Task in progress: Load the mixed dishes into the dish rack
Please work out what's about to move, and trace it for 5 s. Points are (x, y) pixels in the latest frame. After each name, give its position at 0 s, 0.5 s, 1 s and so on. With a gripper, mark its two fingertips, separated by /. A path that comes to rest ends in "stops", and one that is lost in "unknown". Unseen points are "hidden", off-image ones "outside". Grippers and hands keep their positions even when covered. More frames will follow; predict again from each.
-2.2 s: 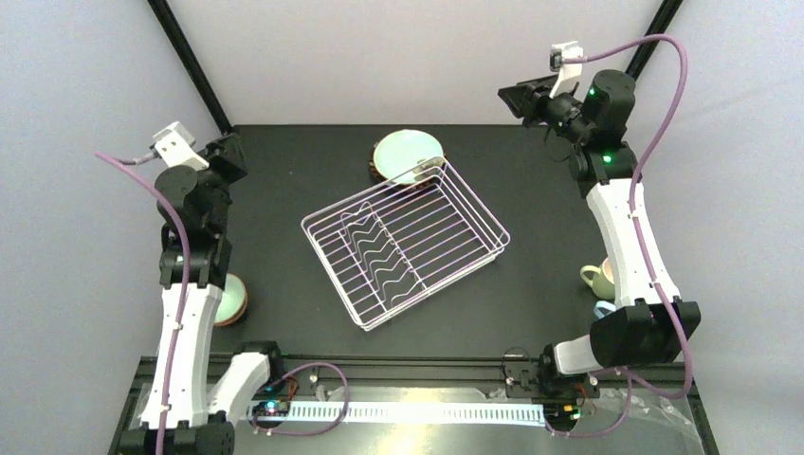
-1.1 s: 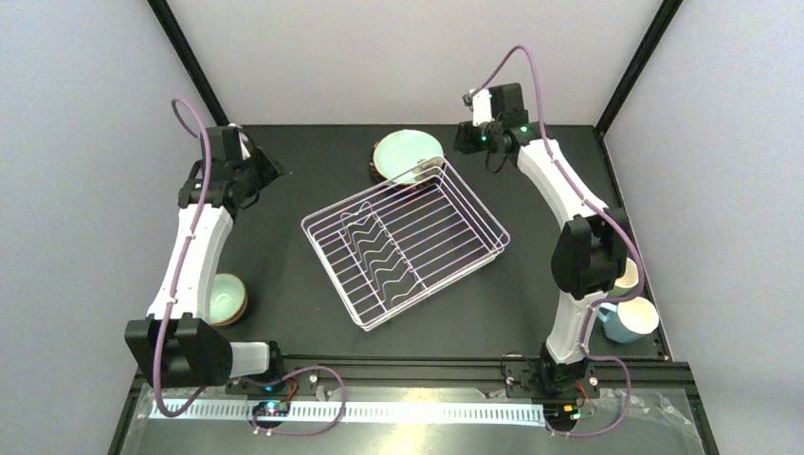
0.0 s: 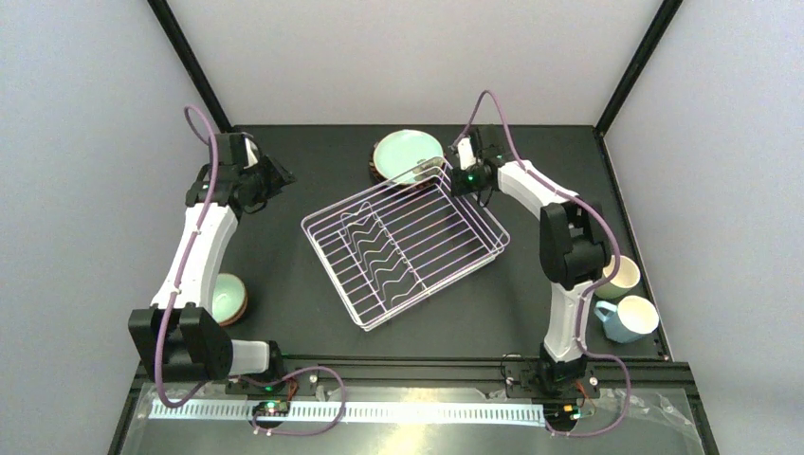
white wire dish rack: (404, 241) (403, 241) (401, 240) (405, 239) (414, 236) (426, 235) (415, 235) (397, 235) (377, 233) (359, 230) (352, 230)
left gripper: (291, 175)/(293, 182) (293, 177)/(294, 185) (293, 180)/(294, 187) (289, 181)/(290, 189) (287, 186)/(288, 194) (286, 187)/(288, 195) (289, 193)/(289, 200) (291, 200)/(291, 207) (293, 206)/(293, 213) (294, 211)/(293, 218) (295, 213)/(292, 220)
right gripper: (451, 186)/(455, 195) (449, 187)/(453, 195) (450, 187)/(454, 196) (457, 186)/(461, 195) (467, 185)/(470, 194) (482, 190)/(484, 199) (477, 198)/(478, 207) (466, 206)/(467, 216) (450, 209)/(450, 219) (429, 204)/(429, 214) (424, 197)/(423, 207)

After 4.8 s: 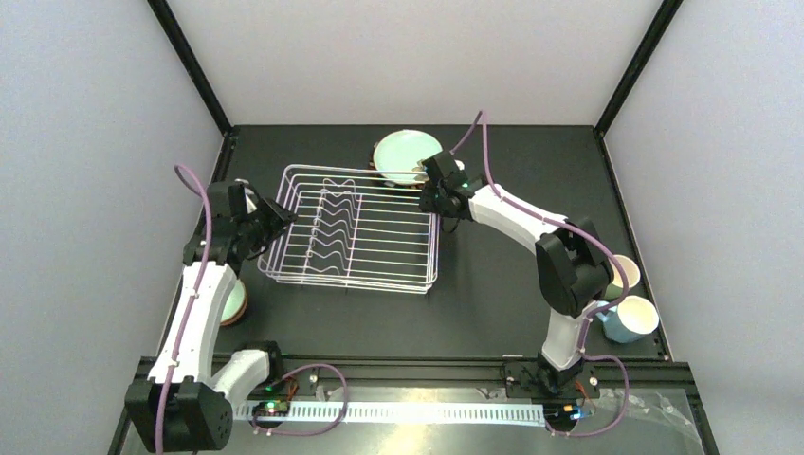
white wire dish rack: (352, 230) (352, 230) (352, 230) (351, 230) (349, 230) (334, 229) (324, 227) (314, 226) (305, 224) (300, 218) (297, 212)
left gripper: (295, 214)/(293, 221) (294, 211)/(291, 219) (293, 214)/(291, 221) (294, 226)/(291, 234) (294, 241)/(290, 250) (290, 282)/(286, 290) (286, 294)/(281, 303) (285, 281)/(280, 290) (284, 268)/(279, 278) (283, 258)/(278, 268) (281, 248)/(276, 259)
right gripper: (421, 200)/(421, 210) (428, 192)/(427, 202) (446, 204)/(446, 215) (446, 232)/(446, 243) (426, 243)/(426, 253) (410, 243)/(410, 253) (400, 239)/(401, 249) (389, 235)/(392, 246) (379, 232)/(382, 243) (372, 231)/(377, 243) (366, 231)/(372, 243)

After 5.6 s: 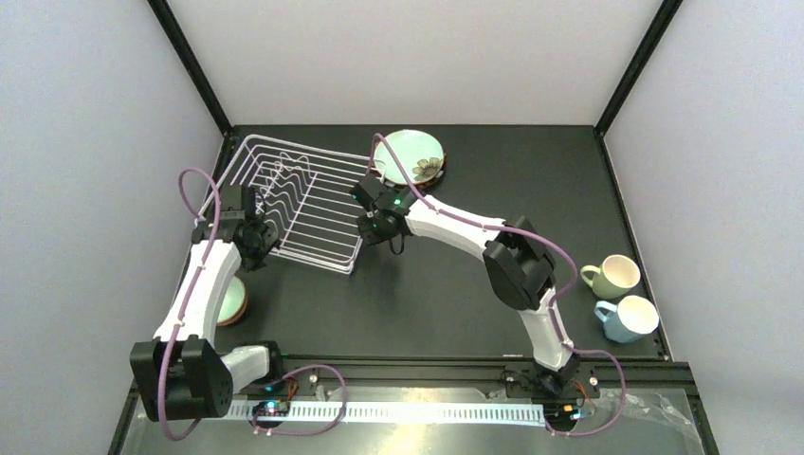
left gripper: (279, 236)/(274, 248) (285, 199)/(282, 210) (291, 162)/(290, 172) (317, 93)/(317, 102) (339, 107)/(337, 116) (357, 109)/(354, 118) (364, 118)/(361, 128) (373, 131)/(370, 141) (381, 144)/(379, 154) (387, 148)/(385, 158) (394, 149)/(392, 159)
right gripper: (359, 231)/(366, 243) (395, 202)/(399, 213) (432, 174)/(433, 184) (445, 145)/(445, 155) (450, 143)/(450, 153) (448, 147)/(448, 157) (448, 147)/(448, 157) (450, 147)/(450, 157) (454, 148)/(454, 158) (456, 151)/(457, 161) (463, 152)/(464, 162)

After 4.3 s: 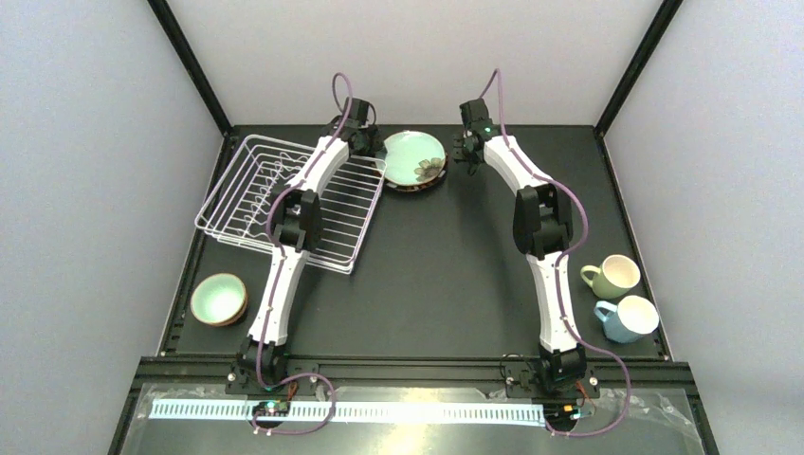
mint green flower plate: (411, 158) (418, 160) (425, 161) (432, 162) (450, 165) (465, 168) (474, 170) stops
dark plate with patterned rim: (410, 162) (416, 163) (423, 165) (431, 166) (448, 170) (465, 172) (474, 174) stops
left gripper: (384, 147)/(382, 157) (391, 148)/(389, 158) (398, 150)/(396, 160) (406, 152)/(403, 162) (423, 157)/(421, 168) (439, 166)/(437, 177) (448, 168)/(447, 179) (443, 147)/(441, 157) (427, 136)/(423, 146) (422, 144)/(418, 154) (426, 152)/(422, 162)
right gripper: (454, 151)/(455, 161) (460, 151)/(461, 162) (467, 152)/(467, 162) (475, 148)/(476, 158) (479, 145)/(480, 155) (486, 143)/(488, 153) (494, 137)/(495, 147) (498, 128)/(500, 140) stops

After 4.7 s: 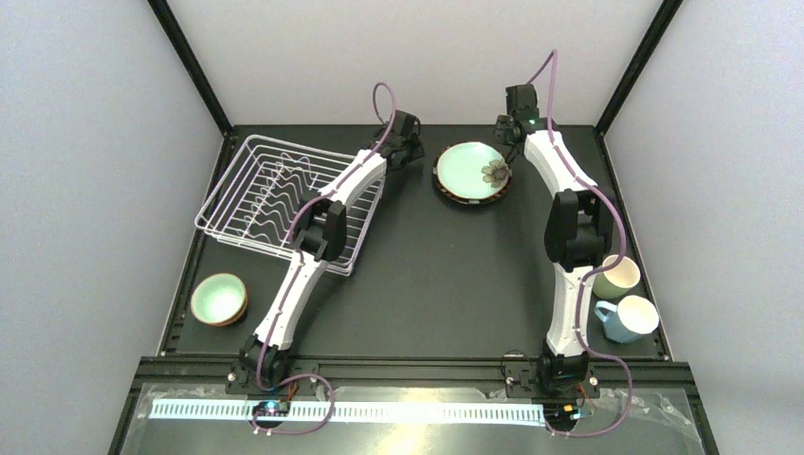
mint green flower plate: (472, 171) (473, 171) (473, 171) (476, 172) (486, 177) (498, 187) (513, 199) (535, 215) stops
dark plate with patterned rim: (472, 175) (473, 175) (473, 175) (476, 175) (485, 179) (497, 190) (511, 201) (533, 219) stops
left gripper: (423, 150)/(420, 160) (427, 153)/(424, 163) (431, 157)/(429, 166) (436, 160)/(434, 169) (446, 163)/(445, 172) (458, 172)/(455, 181) (472, 184)/(470, 192) (492, 201)/(490, 211) (496, 211)/(494, 221) (494, 186)/(490, 197) (451, 158)/(446, 175)
right gripper: (496, 129)/(499, 141) (497, 131)/(500, 142) (498, 133)/(500, 143) (498, 135)/(501, 145) (494, 140)/(498, 150) (500, 149)/(504, 159) (507, 156)/(510, 166) (516, 166)/(520, 176) (521, 165)/(525, 175) (524, 141)/(526, 151) (487, 131)/(486, 141)

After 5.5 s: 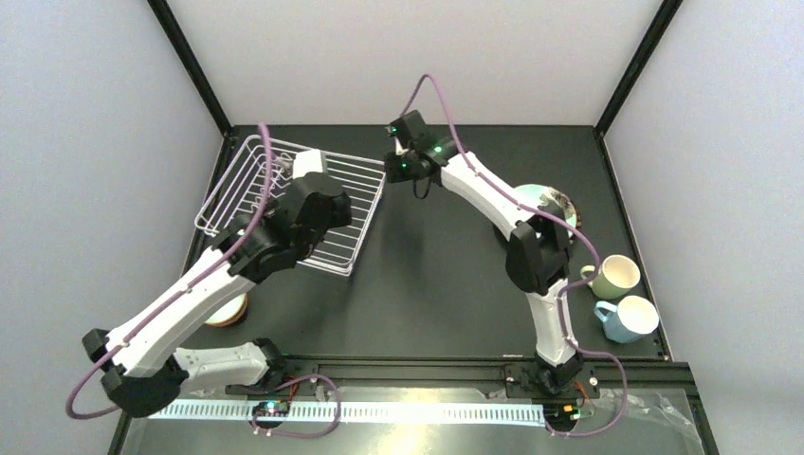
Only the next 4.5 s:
white wire dish rack: (293, 204) (293, 204) (293, 206) (311, 216) (348, 207) (366, 201) (371, 200) (375, 201) (379, 202) (382, 202)
left gripper: (350, 207)/(348, 222) (336, 217)/(332, 233) (334, 224)/(330, 239) (336, 225)/(333, 240) (347, 223)/(344, 238) (354, 222)/(352, 238) (359, 225)/(356, 240) (363, 227)/(361, 243) (367, 228)/(365, 243) (370, 229)/(368, 244)
right gripper: (387, 171)/(388, 181) (364, 185)/(367, 195) (358, 196)/(363, 206) (371, 191)/(374, 201) (405, 172)/(407, 183) (419, 164)/(423, 174) (422, 159)/(426, 169) (424, 156)/(429, 166) (427, 154)/(433, 164) (429, 153)/(435, 163)

